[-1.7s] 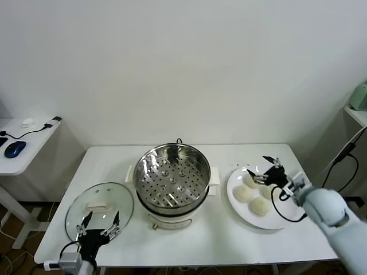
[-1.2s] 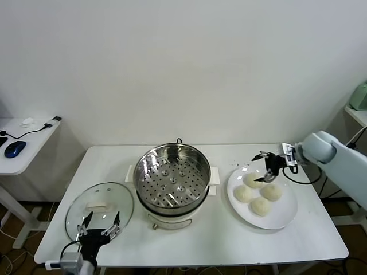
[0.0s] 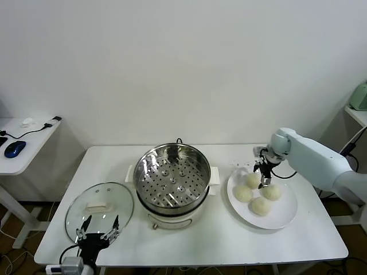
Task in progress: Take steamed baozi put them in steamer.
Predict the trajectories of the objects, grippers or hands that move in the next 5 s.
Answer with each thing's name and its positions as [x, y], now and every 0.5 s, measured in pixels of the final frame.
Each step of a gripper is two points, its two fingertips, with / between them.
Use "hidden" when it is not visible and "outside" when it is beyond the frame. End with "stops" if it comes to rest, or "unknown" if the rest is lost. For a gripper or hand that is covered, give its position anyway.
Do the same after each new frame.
white baozi: [254, 180] [252, 180] [243, 154] [193, 148] [176, 161] [173, 164] stops
robot's left gripper: [91, 216]/[117, 215] [91, 214]/[118, 214] [93, 212]/[119, 212] [95, 213]/[121, 214] [95, 212]/[121, 213] [95, 212]/[120, 212] [95, 210]/[121, 211] [96, 209]/[121, 210] [95, 213]/[120, 213] [94, 215]/[120, 216] [94, 216]/[120, 217]
robot's right gripper: [255, 173]/[258, 190] [253, 172]/[256, 186] [229, 138]/[235, 152] [176, 151]/[193, 160] [167, 162]/[184, 166] [165, 161]/[183, 166] [168, 148]/[188, 156] [229, 144]/[243, 160] [246, 174]/[253, 193] [246, 181]/[250, 200] [245, 185]/[247, 200]

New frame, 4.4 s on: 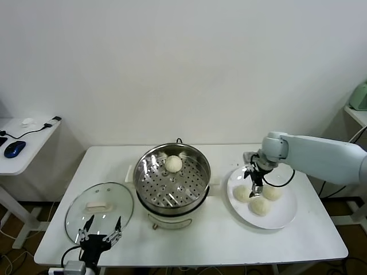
white baozi: [243, 194] [243, 193] [244, 188] [208, 173] [172, 158] [159, 169] [153, 180] stops
robot's right gripper: [246, 180]/[250, 199] [245, 184]/[247, 200] [245, 178]/[248, 192] [221, 136]/[223, 152] [169, 146]/[172, 163] [158, 166]/[159, 182] [157, 169]/[158, 188] [185, 150]/[189, 171] [254, 169]/[261, 190] [263, 190]/[268, 210] [261, 197]/[266, 217]

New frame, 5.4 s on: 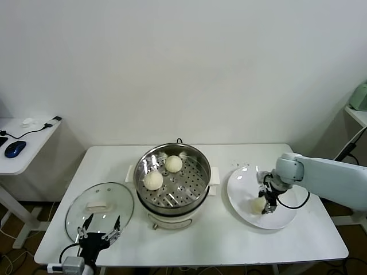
white baozi: [260, 205] [251, 173] [203, 164] [182, 178] [171, 197] stops
white baozi: [272, 192] [272, 192] [272, 192] [272, 192] [272, 192] [272, 192] [272, 192] [272, 192] [272, 191] [273, 190] [263, 174]
robot's right gripper: [261, 199]/[264, 214] [250, 164]/[256, 180] [187, 155]/[203, 167] [168, 187]/[187, 192] [162, 195]/[184, 198] [178, 171]/[201, 178] [249, 145]/[265, 162] [274, 170]/[283, 188] [275, 181]/[281, 199] [272, 185]/[277, 201] [267, 170]/[271, 185]

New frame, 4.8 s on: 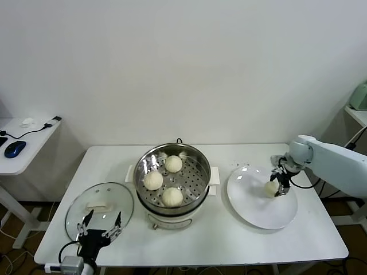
white baozi: [273, 188] [249, 153] [196, 156] [192, 175] [189, 180] stops
robot's left gripper: [93, 210]/[120, 211] [95, 207]/[122, 209] [96, 208]/[122, 210] [97, 210]/[124, 211] [96, 209]/[123, 210] [94, 207]/[121, 208] [90, 203]/[117, 202] [83, 198]/[110, 198] [73, 194]/[101, 195] [69, 194]/[91, 202] [82, 203]/[94, 214]
robot's right gripper: [272, 181]/[276, 196] [244, 144]/[249, 160] [196, 150]/[201, 167] [193, 168]/[197, 184] [189, 168]/[193, 188] [188, 141]/[190, 162] [223, 101]/[211, 118] [262, 122]/[243, 131] [282, 177]/[262, 181] [287, 196]/[265, 198] [287, 203]/[265, 204]

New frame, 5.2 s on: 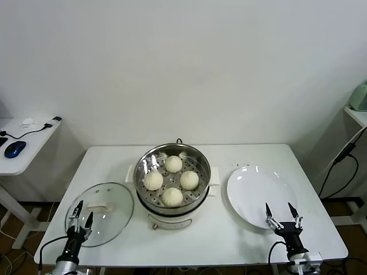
glass lid with white handle: [99, 214] [99, 213] [98, 211] [98, 210] [108, 198] [118, 186] [128, 174] [161, 172] [176, 172] [173, 175] [173, 175]
robot's left gripper: [83, 201]/[93, 212] [89, 195]/[97, 207] [92, 197]/[96, 203] [94, 199]/[94, 199] [80, 187]/[81, 188] [75, 161]/[76, 162] [120, 157]/[121, 158] [154, 152]/[155, 154] [173, 153]/[173, 154] [171, 157]/[171, 158] [170, 160]/[170, 161]
robot's right gripper: [288, 205]/[265, 205] [290, 206]/[267, 206] [288, 208]/[265, 207] [288, 209]/[265, 208] [290, 207]/[267, 207] [294, 205]/[270, 205] [295, 204]/[271, 203] [295, 203]/[271, 203] [300, 205]/[276, 203] [303, 204]/[279, 202] [305, 204]/[280, 202]

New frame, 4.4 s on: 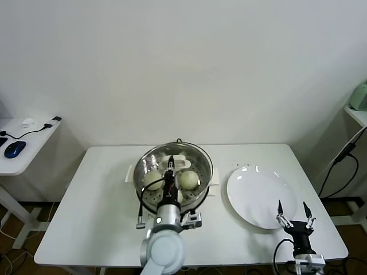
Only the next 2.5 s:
robot's left gripper: [172, 156]/[172, 157] [170, 159]/[170, 161] [168, 157]/[170, 165] [149, 148]/[160, 164] [94, 162]/[118, 172] [91, 195]/[115, 198]
robot's right gripper: [303, 204]/[278, 202] [305, 204]/[280, 202] [304, 204]/[279, 202] [299, 204]/[275, 202] [293, 202]/[268, 202] [292, 201]/[268, 202]

